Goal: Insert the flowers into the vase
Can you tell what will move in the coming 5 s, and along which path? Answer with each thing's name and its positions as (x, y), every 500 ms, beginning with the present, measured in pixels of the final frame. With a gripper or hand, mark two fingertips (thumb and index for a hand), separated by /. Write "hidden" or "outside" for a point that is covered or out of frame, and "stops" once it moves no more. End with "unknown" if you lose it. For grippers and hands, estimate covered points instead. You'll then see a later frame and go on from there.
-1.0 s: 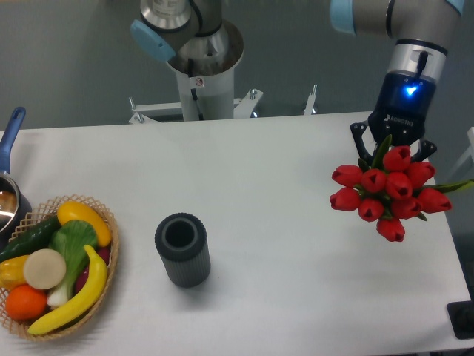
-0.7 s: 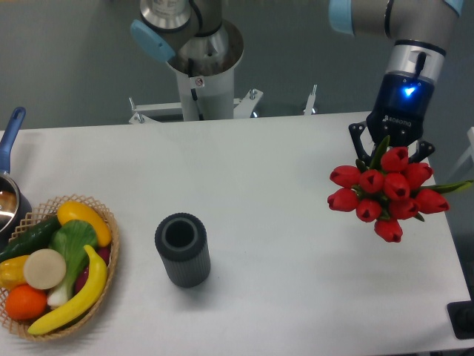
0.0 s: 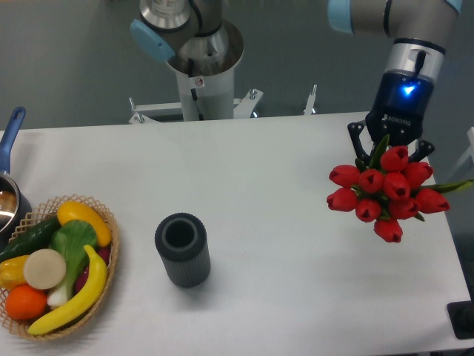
red tulip bouquet: (387, 192) (352, 190) (281, 177) (210, 165) (168, 162) (161, 167) (168, 183) (175, 198) (180, 209) (184, 217) (188, 221)
gripper: (376, 193)/(365, 190) (357, 201)/(346, 198) (287, 203)/(277, 196) (216, 201)/(208, 193) (173, 198)/(166, 189) (167, 206)/(161, 197) (172, 213)/(166, 204) (176, 223)/(170, 214) (177, 230)/(171, 221) (180, 234)/(174, 225) (183, 237)/(177, 227)

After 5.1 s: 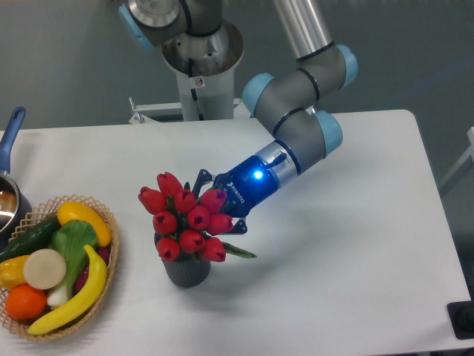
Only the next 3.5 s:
red tulip bouquet: (189, 222) (192, 225) (195, 227) (194, 227) (194, 220) (172, 205) (150, 193) (150, 193)
dark gray ribbed vase: (183, 250) (183, 250) (183, 250) (183, 250) (187, 251) (181, 240) (175, 229) (175, 229)
dark pen: hidden hidden (239, 328) (227, 303) (216, 279) (207, 261) (201, 251) hidden
human hand: outside outside (209, 336)/(231, 303) (191, 315)/(226, 281) (179, 290)/(218, 264) (170, 272)/(209, 247) (166, 263)/(203, 234) outside
gripper: (183, 237)/(177, 228) (188, 240)/(181, 231) (190, 244)/(181, 231) (205, 250)/(179, 215) (215, 240)/(183, 202) (217, 238)/(185, 202) (254, 227)/(220, 198) (337, 180)/(294, 164)

